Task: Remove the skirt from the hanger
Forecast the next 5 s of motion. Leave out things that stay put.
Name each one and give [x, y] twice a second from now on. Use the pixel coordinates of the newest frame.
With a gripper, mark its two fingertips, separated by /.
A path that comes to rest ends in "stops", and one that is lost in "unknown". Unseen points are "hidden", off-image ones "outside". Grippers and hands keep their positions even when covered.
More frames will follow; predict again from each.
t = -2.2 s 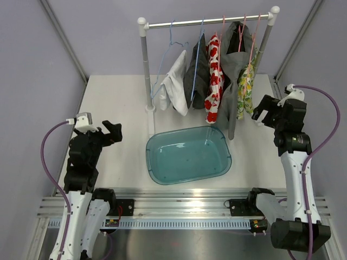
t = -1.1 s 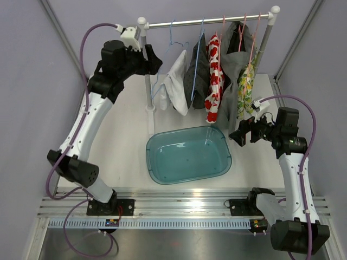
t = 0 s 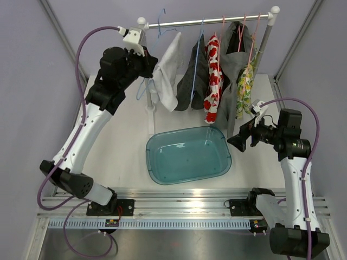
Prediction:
white skirt: [166, 74] [154, 109] [148, 125] [146, 126] [142, 116] [131, 119] [118, 128] [122, 136] [128, 144] stops
blue wire hanger: [158, 55] [145, 95] [137, 111] [132, 117] [117, 123] [97, 127] [79, 133] [93, 126] [124, 116] [148, 90] [159, 54]
left gripper: [156, 59]/[157, 62] [144, 98]/[144, 101] [140, 115]/[140, 116] [135, 120]/[135, 122] [116, 128]/[116, 131] [96, 137]/[97, 140] [81, 139]/[83, 143] [90, 134]/[91, 137] [115, 124]/[115, 126] [139, 92]/[141, 95] [152, 60]/[153, 63]
right gripper: [228, 141]/[243, 151] [214, 122]/[209, 140] [161, 129]/[160, 143] [145, 122]/[144, 133] [146, 105]/[145, 108] [138, 102]/[138, 104] [129, 117]/[130, 119] [143, 124]/[146, 135] [169, 123]/[174, 147] [223, 110]/[217, 127] [224, 113]/[219, 130]

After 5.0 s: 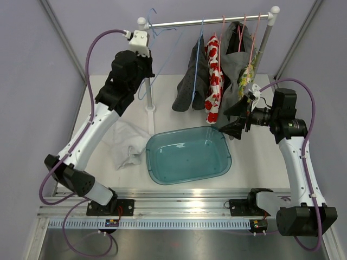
white skirt: [128, 144] [128, 144] [128, 144] [128, 144] [128, 144] [131, 147] [150, 156] [168, 152] [182, 155] [186, 157] [179, 156]
blue wire hanger: [159, 54] [163, 59] [162, 59] [163, 60] [161, 59] [160, 61] [166, 60] [161, 61] stops
left gripper: [151, 60]/[152, 63] [157, 60]/[160, 61] [140, 79]/[153, 82] [126, 121]/[140, 132] [131, 134]/[137, 144] [125, 138]/[126, 141] [134, 133]/[134, 135] [154, 126]/[154, 128] [173, 133]/[173, 135] [172, 135]/[181, 150] [147, 132]/[162, 147]
right gripper: [224, 113]/[219, 130] [223, 113]/[219, 130] [226, 114]/[220, 131] [231, 116]/[223, 133] [231, 118]/[223, 134] [232, 117]/[224, 134] [234, 117]/[225, 133] [234, 116]/[226, 133] [235, 116]/[226, 132] [233, 114]/[224, 130] [211, 93]/[203, 108]

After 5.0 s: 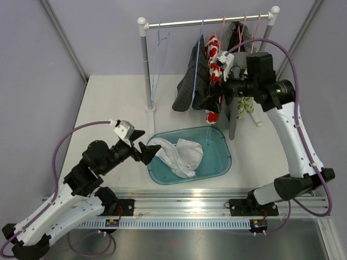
white skirt: [178, 156] [178, 156] [178, 156] [178, 156] [179, 156] [180, 158] [183, 162] stops
blue wire hanger: [160, 61] [166, 61] [161, 59] [164, 60] [164, 65] [167, 75] [170, 84] [166, 77] [162, 79] [164, 78] [164, 75]
dark gray dotted skirt: [194, 80] [194, 80] [191, 78] [190, 82] [190, 97] [185, 99] [183, 99] [177, 90] [177, 88] [189, 94] [204, 122]
blue wire hanger: [198, 60] [198, 60] [197, 55] [193, 53] [192, 67] [190, 75] [189, 78] [183, 70] [183, 66] [196, 71] [210, 96]
red floral skirt: [214, 79] [214, 79] [214, 79] [214, 80] [212, 83] [210, 86] [210, 90] stops
pink wire hanger: [220, 57] [220, 57] [220, 57] [220, 58] [220, 61] [221, 66] [220, 68] [218, 66] stops
white and silver clothes rack: [206, 68] [206, 68] [206, 68] [206, 68] [206, 71] [205, 77] stops
left gripper: [144, 132]/[160, 147] [127, 136]/[145, 148] [126, 139]/[145, 149] [126, 140]/[144, 150] [127, 139]/[146, 149] [135, 137]/[153, 147] [144, 135]/[161, 147] [144, 135]/[159, 144] [142, 131]/[156, 135] [136, 118]/[152, 125] [151, 125]/[161, 141]
right gripper: [209, 91]/[201, 106] [190, 53]/[190, 75] [198, 58]/[198, 63] [198, 59]/[199, 62] [197, 66]/[198, 69] [195, 80]/[196, 82] [194, 81]/[195, 88] [188, 74]/[189, 86] [191, 77]/[192, 79] [206, 84]/[207, 86] [228, 110]/[228, 112]

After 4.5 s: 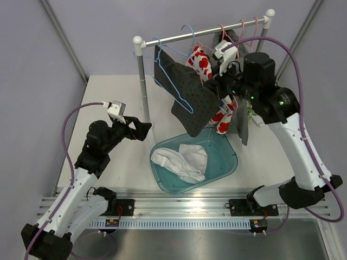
blue wire hanger: [164, 79] [164, 75] [162, 75] [157, 79] [156, 77] [159, 77] stops
dark gray dotted skirt: [188, 92] [203, 121] [214, 145] [209, 150] [202, 140] [194, 138] [177, 135] [140, 126] [112, 128] [87, 149] [139, 155]
blue wire hanger: [195, 69] [209, 95] [215, 114] [205, 112] [200, 103] [202, 102] [206, 101] [217, 98] [227, 93] [224, 91] [226, 84]
left gripper: [136, 118]/[151, 125] [150, 125]/[161, 140] [168, 131]/[177, 154] [189, 135]/[201, 156] [194, 132]/[206, 145] [181, 137]/[186, 143] [149, 137]/[149, 139] [83, 130]/[84, 133] [64, 131]/[64, 134] [88, 132]/[89, 135] [118, 140]/[120, 143]
right gripper: [204, 83]/[205, 85] [227, 109]/[227, 111] [240, 128]/[240, 130] [228, 125]/[228, 127] [222, 118]/[222, 120] [224, 115]/[224, 117] [230, 111]/[230, 113] [240, 105]/[240, 108] [249, 102]/[249, 104] [246, 101]/[246, 103] [245, 92]/[245, 94]

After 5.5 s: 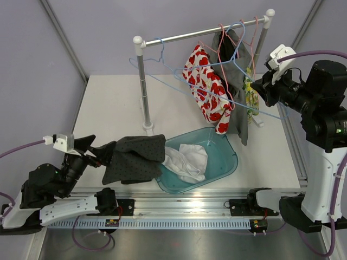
dark gray dotted skirt: [136, 159] [125, 173] [125, 173] [125, 173] [125, 173] [125, 173] [125, 173] [127, 165] [151, 144] [200, 140] [199, 156]
blue wire hanger: [232, 76] [233, 73] [202, 73] [188, 73] [184, 72] stops
left gripper: [95, 136]/[115, 142] [93, 140]/[113, 147] [103, 141]/[121, 149] [113, 141]/[131, 151] [112, 138]/[131, 147] [94, 133]/[114, 133] [83, 133]/[103, 130] [78, 134]/[97, 131] [77, 135]/[97, 132] [80, 135]/[101, 131] [87, 134]/[109, 131]
right gripper: [251, 84]/[252, 86] [249, 80]/[251, 82] [215, 81]/[216, 84] [196, 85]/[199, 89] [195, 98]/[197, 123] [152, 153]/[162, 172] [133, 169]/[140, 176] [134, 148]/[136, 151] [162, 98]/[162, 101] [200, 106]/[201, 108] [198, 136]/[201, 138]

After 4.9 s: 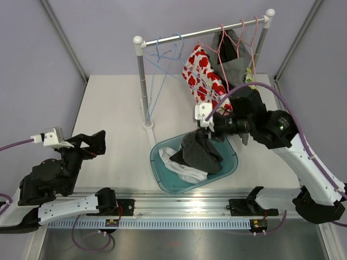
dark gray dotted skirt: [199, 154] [199, 162] stops
red floral skirt: [208, 89] [208, 89] [208, 89] [208, 89] [208, 89] [208, 89] [212, 87] [220, 100] [229, 121] [228, 124] [233, 126]
pink wire hanger: [217, 67] [217, 67] [217, 67] [217, 67] [218, 67] [219, 66] [225, 59] [229, 71] [242, 96] [239, 101] [242, 105]
left gripper: [83, 134]/[105, 131] [100, 132]/[123, 133] [108, 136]/[131, 139] [111, 137]/[133, 140] [114, 138]/[135, 142] [118, 140]/[138, 144] [121, 141]/[141, 146] [132, 138]/[152, 150] [208, 144]/[223, 163] [239, 147]/[250, 163] [240, 144]/[245, 151]
right gripper: [200, 132]/[202, 134] [194, 151]/[197, 153] [188, 153]/[202, 159] [201, 107]/[211, 121] [218, 61]/[221, 82] [224, 65]/[225, 74] [230, 64]/[231, 67] [234, 78]/[235, 80] [247, 102]/[248, 104] [243, 106]/[244, 109] [246, 109]/[247, 112]

